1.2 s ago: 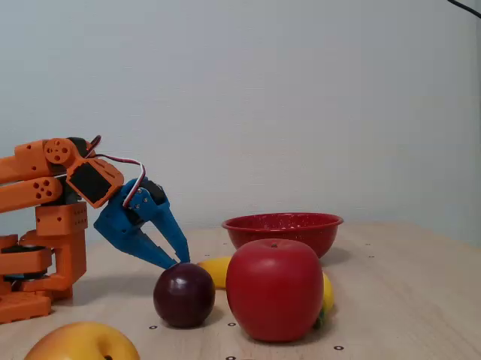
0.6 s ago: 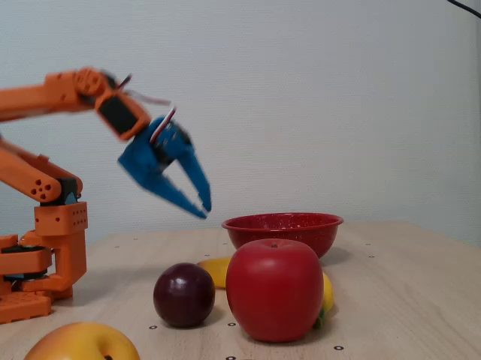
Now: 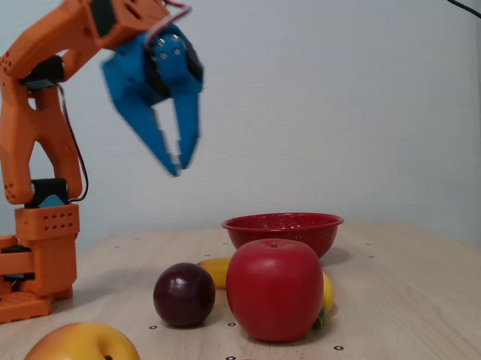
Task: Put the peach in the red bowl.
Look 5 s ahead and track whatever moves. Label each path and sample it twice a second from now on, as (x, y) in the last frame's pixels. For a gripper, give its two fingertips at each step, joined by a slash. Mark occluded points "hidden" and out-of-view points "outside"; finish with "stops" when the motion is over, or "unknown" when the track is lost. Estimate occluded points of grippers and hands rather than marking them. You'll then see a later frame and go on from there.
yellow-orange peach: (82, 358) (82, 358) (86, 358) (91, 358) (89, 358) (89, 358) (101, 326) (120, 268) (267, 88) (274, 136) (280, 184)
blue robot gripper: (177, 176)/(184, 169) (41, 233)/(141, 217) (3, 291)/(139, 275) (7, 340)/(154, 336) (12, 358)/(162, 358) (18, 358)/(170, 358) (37, 343)/(183, 334) (65, 315)/(197, 291) (245, 129)/(313, 88) (252, 160)/(311, 125) (258, 191)/(309, 161)

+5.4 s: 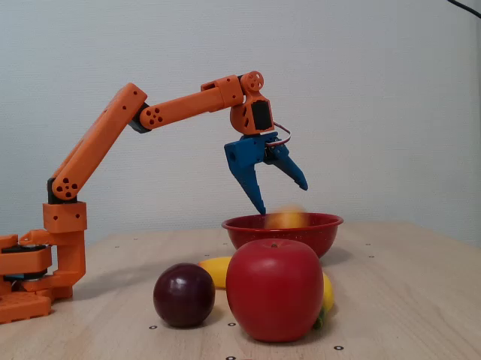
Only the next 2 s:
yellow-orange peach: (286, 223) (263, 232) (271, 233) (281, 234) (271, 235)
blue robot gripper: (264, 215)/(307, 190) (267, 149)/(277, 142) (223, 138)/(228, 130) (192, 225)/(197, 218) (193, 264)/(195, 259)

